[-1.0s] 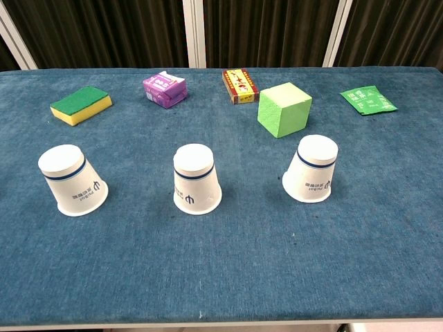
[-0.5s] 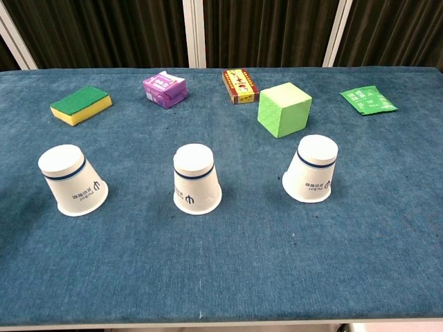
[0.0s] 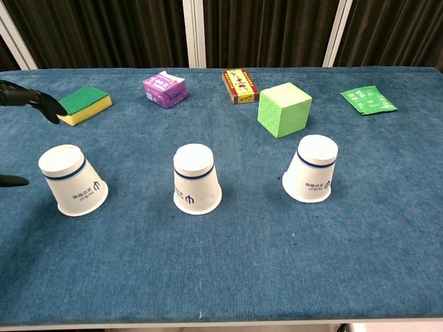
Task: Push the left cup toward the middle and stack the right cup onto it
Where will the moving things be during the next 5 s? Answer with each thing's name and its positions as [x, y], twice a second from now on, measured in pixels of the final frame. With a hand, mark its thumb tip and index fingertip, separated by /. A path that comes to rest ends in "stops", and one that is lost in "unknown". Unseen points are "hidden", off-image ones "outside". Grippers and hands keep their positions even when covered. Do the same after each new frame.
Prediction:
white paper cup with blue stripe: [73, 181] [75, 179] [112, 174] [140, 175] [145, 179] stops
white paper cup with blue stripe: [311, 169] [311, 169] [311, 169] [311, 169] [311, 169] [311, 169] [311, 169] [308, 162] [265, 141] [170, 113] [156, 127]
left hand: [28, 182]/[58, 123] [46, 179]/[66, 141] [86, 172]/[103, 139] [116, 172]/[132, 140] [115, 179]/[133, 142] [65, 170]/[83, 120] [4, 156]/[13, 101] [0, 165]/[3, 109] outside outside outside
right hand: outside outside outside outside outside outside [370, 177]/[326, 109] [332, 169]/[300, 126] [283, 141]/[260, 102] [187, 110]/[161, 66] [167, 124]/[145, 85]

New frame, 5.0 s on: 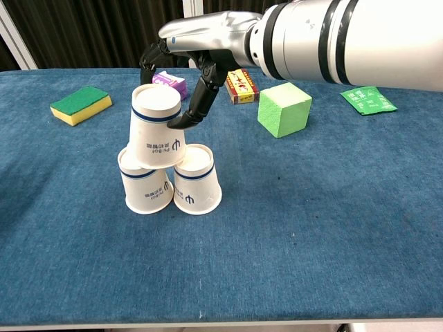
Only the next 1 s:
right hand: [167, 124]/[145, 85] [164, 127]/[137, 90] [208, 85]/[167, 21]

